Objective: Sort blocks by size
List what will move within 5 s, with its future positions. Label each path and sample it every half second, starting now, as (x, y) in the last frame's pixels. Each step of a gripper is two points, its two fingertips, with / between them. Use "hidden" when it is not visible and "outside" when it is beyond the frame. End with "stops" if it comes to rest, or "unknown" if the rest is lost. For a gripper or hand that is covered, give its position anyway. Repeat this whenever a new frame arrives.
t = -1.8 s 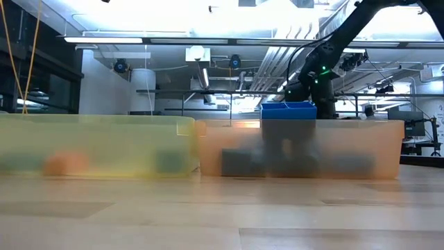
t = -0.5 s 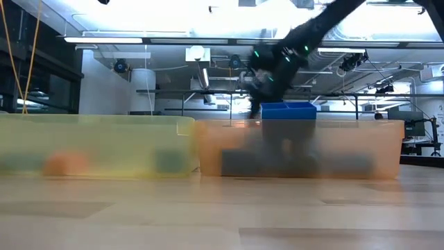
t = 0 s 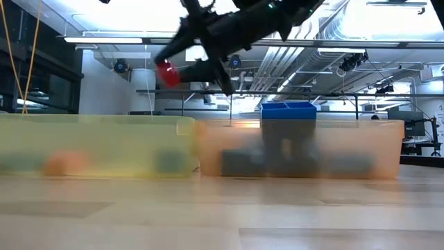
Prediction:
red block: (168, 74) (83, 161) stops
red block: hidden hidden hidden hidden hidden hidden hidden hidden hidden (254, 105) (181, 145)
robot's right gripper: (157, 64)/(168, 81) (192, 73)/(208, 85) (329, 119)/(348, 118) (345, 150)/(366, 147) (350, 158)/(371, 153) (354, 163)/(370, 158) (330, 163)/(348, 163) (331, 164)/(346, 163) (329, 156)/(337, 155) (237, 85)/(243, 93) (147, 62)/(161, 82)

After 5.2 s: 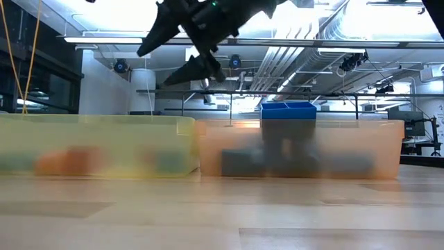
robot's left gripper: outside (134, 26)/(131, 9) (130, 62)/(130, 62) (131, 63)/(131, 63) (131, 63)/(131, 63) (123, 78)/(123, 78) (119, 65)/(119, 65) stops
robot's right gripper: (141, 56)/(165, 84) (228, 42)/(237, 50) (303, 19)/(303, 20) (301, 54)/(301, 54) (323, 59)/(323, 59) (337, 110)/(337, 110) (347, 81)/(347, 81) (348, 52)/(348, 52) (348, 64)/(348, 64) stops

